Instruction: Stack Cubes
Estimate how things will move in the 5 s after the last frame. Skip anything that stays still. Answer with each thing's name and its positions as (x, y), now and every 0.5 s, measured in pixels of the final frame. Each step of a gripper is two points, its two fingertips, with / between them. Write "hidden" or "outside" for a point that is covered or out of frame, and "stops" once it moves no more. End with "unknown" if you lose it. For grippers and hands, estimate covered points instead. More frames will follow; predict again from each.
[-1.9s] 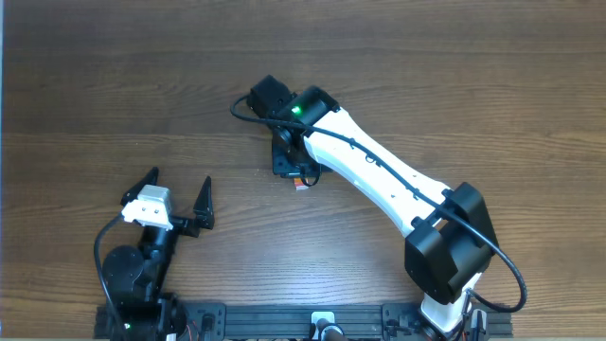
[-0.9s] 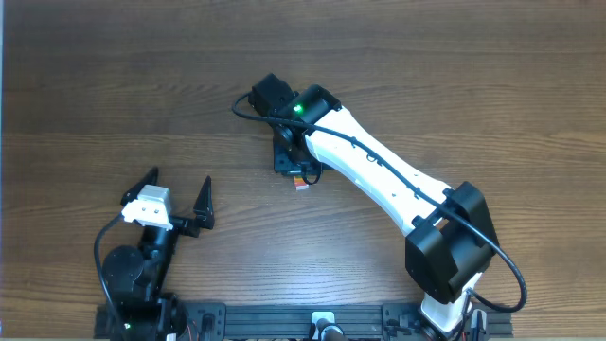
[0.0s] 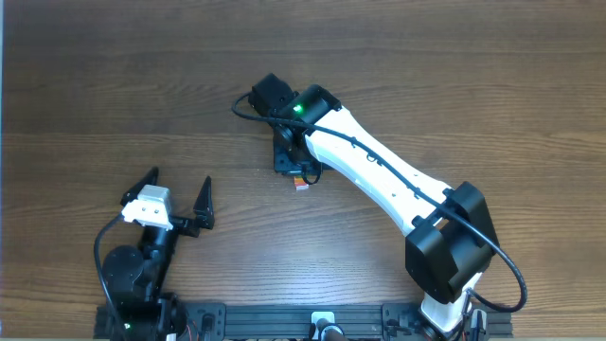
robot's right gripper: (297, 167)/(303, 167) (293, 167)/(307, 167) (278, 167)/(320, 166) (289, 151)/(335, 150) (366, 68)/(415, 70) (385, 48)/(440, 46) (435, 97)/(491, 105) (432, 141)/(488, 143) (422, 165)/(475, 165) (425, 172)/(476, 174) (424, 173)/(475, 175)

